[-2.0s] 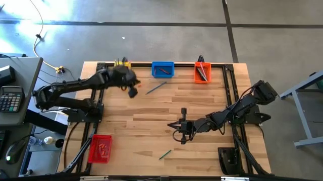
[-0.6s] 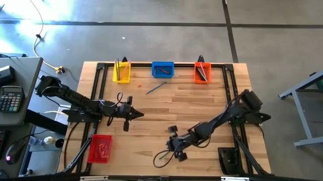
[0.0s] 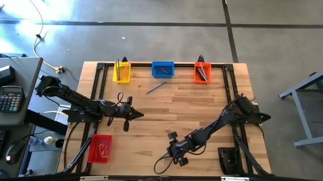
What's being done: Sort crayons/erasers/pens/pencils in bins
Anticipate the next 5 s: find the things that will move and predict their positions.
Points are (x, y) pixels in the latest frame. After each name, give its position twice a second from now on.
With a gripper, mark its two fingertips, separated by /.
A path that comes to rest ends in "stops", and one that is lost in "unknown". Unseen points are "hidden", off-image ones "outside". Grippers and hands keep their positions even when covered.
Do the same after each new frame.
green crayon: (165, 154) (165, 154) (165, 153) (164, 144) (165, 132) (164, 109) (163, 86) (163, 74) (164, 66) (163, 67) hidden
robot's right gripper: (170, 154)/(169, 149) (169, 153)/(168, 149) (170, 148)/(169, 147) (170, 142)/(170, 141) (170, 132)/(170, 132) (168, 113)/(168, 113) (169, 87)/(170, 87) (170, 76)/(170, 75) (169, 69)/(169, 69) (168, 71)/(168, 70) (168, 70)/(169, 68)

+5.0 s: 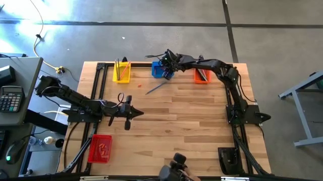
robot's left gripper: (144, 113)/(144, 113) (144, 111)/(144, 111) (146, 103)/(146, 103) (145, 93)/(145, 93) (143, 83)/(143, 86) (139, 82)/(140, 85) (140, 84)/(140, 85) (137, 86)/(137, 86) (136, 95)/(136, 95) (125, 124)/(125, 124) (105, 147)/(105, 147)
robot's right gripper: (168, 70)/(169, 68) (165, 72)/(165, 72) (173, 89)/(173, 89) (175, 102)/(175, 102) (175, 104)/(175, 104) stops

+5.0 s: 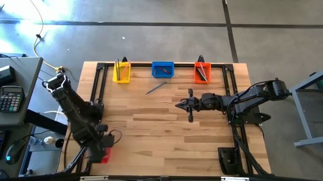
blue pencil: (156, 88) (156, 88) (156, 88) (156, 88) (156, 88) (156, 88) (156, 88) (156, 88) (156, 89) (158, 96) (160, 111)
robot's left gripper: (105, 147)/(105, 147) (102, 146)/(102, 146) (104, 146)/(104, 146) (102, 149)/(102, 152) (121, 147)/(120, 150) (147, 127)/(146, 127) (151, 97)/(151, 99) (147, 90)/(149, 93) (148, 93)/(148, 95) (146, 98)/(146, 98) (150, 108)/(150, 108)
robot's right gripper: (175, 106)/(175, 106) (176, 109)/(176, 109) (175, 108)/(175, 108) (175, 108)/(175, 108) (176, 113)/(176, 113) (176, 115)/(176, 115) (176, 115)/(176, 115) (176, 115)/(176, 115) (176, 115)/(176, 115) (177, 115)/(177, 115) (177, 114)/(178, 110)

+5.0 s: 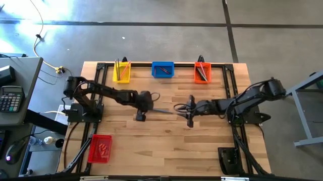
blue pencil: (160, 111) (161, 110) (160, 110) (159, 109) (152, 103) (146, 102) (145, 106) (145, 107) (147, 103) (143, 88) (129, 74)
robot's left gripper: (150, 108)/(150, 108) (152, 112)/(152, 112) (147, 114)/(147, 114) (144, 114)/(144, 114) (142, 111)/(142, 112) (141, 99)/(140, 103) (143, 102)/(142, 106) (143, 104)/(143, 105) (143, 101)/(143, 101) (144, 82)/(144, 82) (130, 66)/(130, 66)
robot's right gripper: (177, 114)/(178, 110) (170, 116)/(172, 110) (170, 113)/(171, 110) (169, 112)/(169, 111) (160, 108)/(160, 108) (153, 110)/(153, 110) (153, 112)/(153, 112) (153, 112)/(153, 112) (153, 115)/(154, 112) (154, 117)/(155, 112) (156, 118)/(156, 118)

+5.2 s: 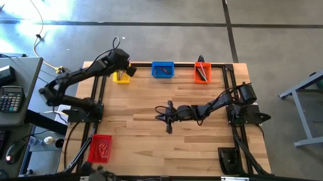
robot's left gripper: (128, 62)/(128, 62) (123, 59)/(123, 59) (125, 59)/(125, 59) (123, 58)/(125, 59) (128, 57)/(129, 57) (143, 84)/(143, 84) (137, 98)/(137, 98) (133, 98)/(133, 98) (128, 95)/(128, 95) (127, 94)/(127, 94) (128, 90)/(128, 90)
robot's right gripper: (156, 118)/(156, 118) (156, 119)/(156, 119) (156, 118)/(156, 118) (156, 118)/(156, 118) (157, 119)/(157, 119) (173, 106)/(173, 106) (192, 98)/(192, 98) (196, 97)/(196, 97) (201, 93)/(201, 93) (205, 91)/(205, 91) (206, 87)/(206, 87)

